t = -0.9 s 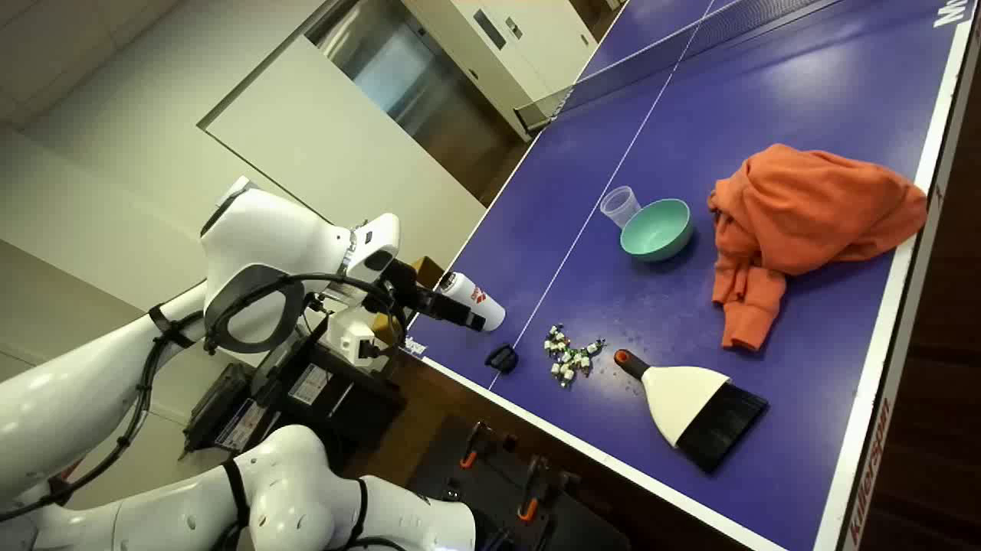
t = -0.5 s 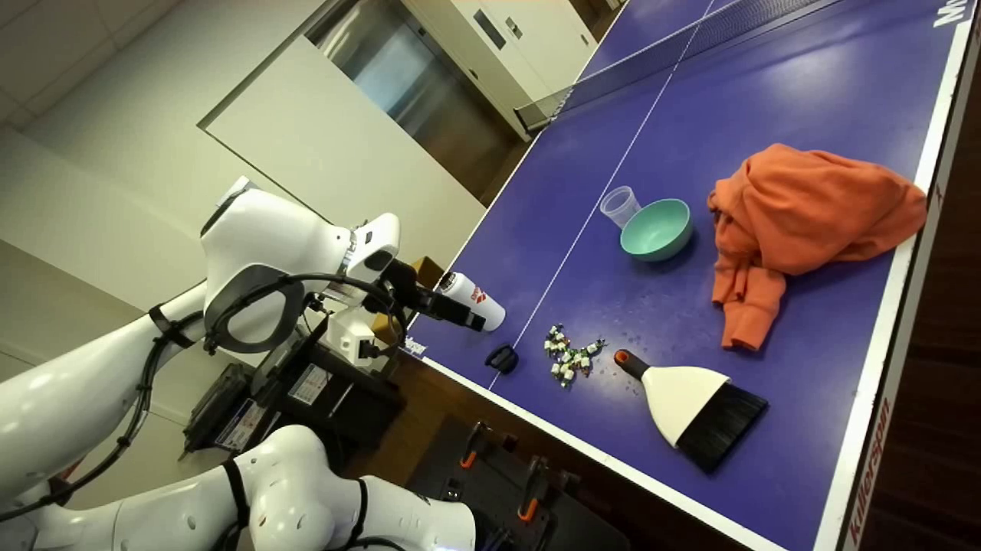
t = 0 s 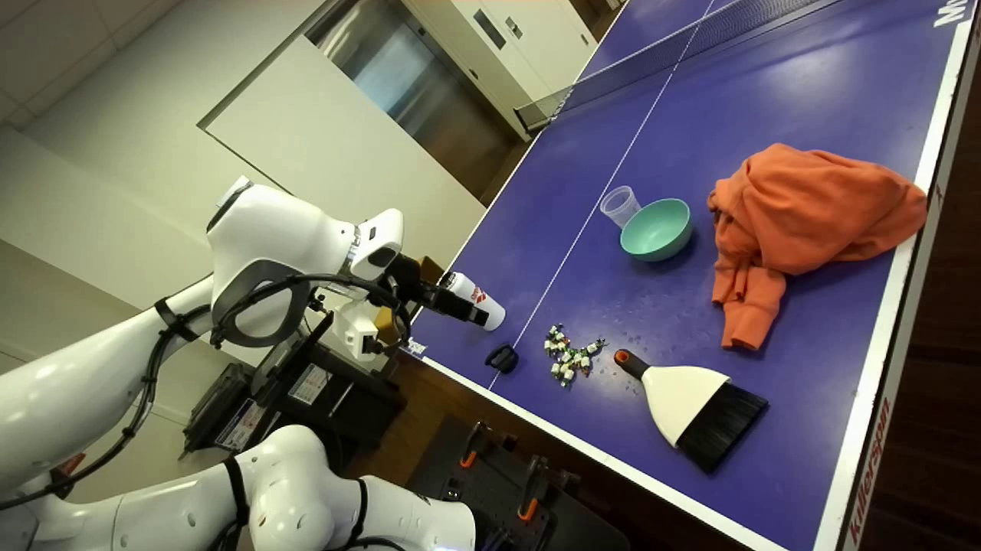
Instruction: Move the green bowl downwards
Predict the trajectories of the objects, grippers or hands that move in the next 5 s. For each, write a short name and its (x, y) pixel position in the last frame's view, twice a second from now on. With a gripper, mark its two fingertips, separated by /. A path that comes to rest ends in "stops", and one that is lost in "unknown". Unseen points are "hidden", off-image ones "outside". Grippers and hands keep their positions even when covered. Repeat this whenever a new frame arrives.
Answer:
green bowl: (656, 231) (656, 231) (656, 231) (656, 231) (656, 231) (656, 231) (656, 231) (656, 231) (652, 232) (644, 233) (636, 234)
gripper: (486, 317)/(458, 306) (535, 280)/(512, 261) (587, 243)/(563, 224) (607, 238)/(583, 219) (618, 233)/(598, 214) (640, 237)/(623, 217) (653, 248)/(636, 229) (657, 259)/(641, 241) (657, 258)/(649, 249) (654, 250)/(653, 250) (645, 246)/(645, 245)

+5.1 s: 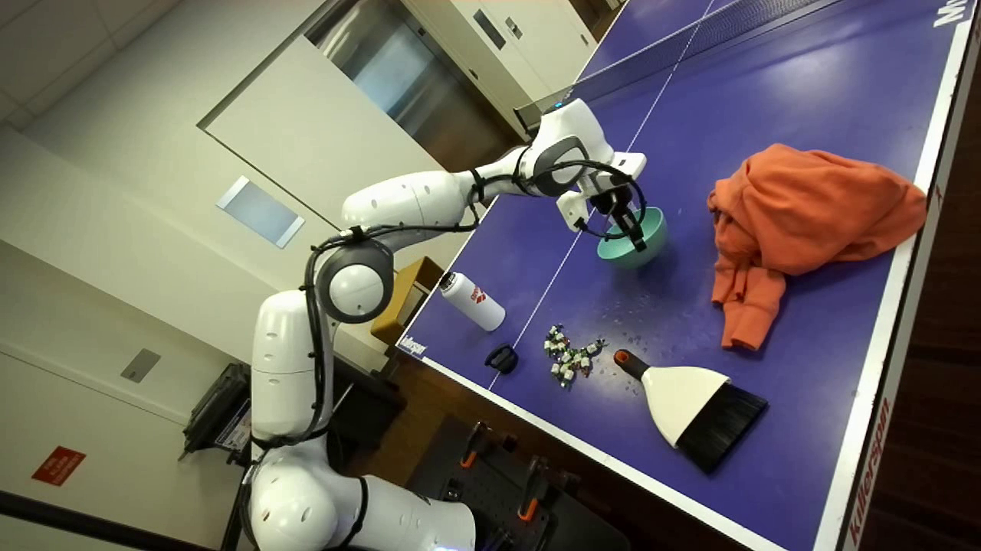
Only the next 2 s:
green bowl: (633, 237) (619, 267) (628, 291) (631, 304) (632, 306)
gripper: (643, 248)/(642, 247) (631, 279)/(630, 278) (641, 310)/(641, 309) (642, 323)/(634, 313) (626, 277)/(601, 257)

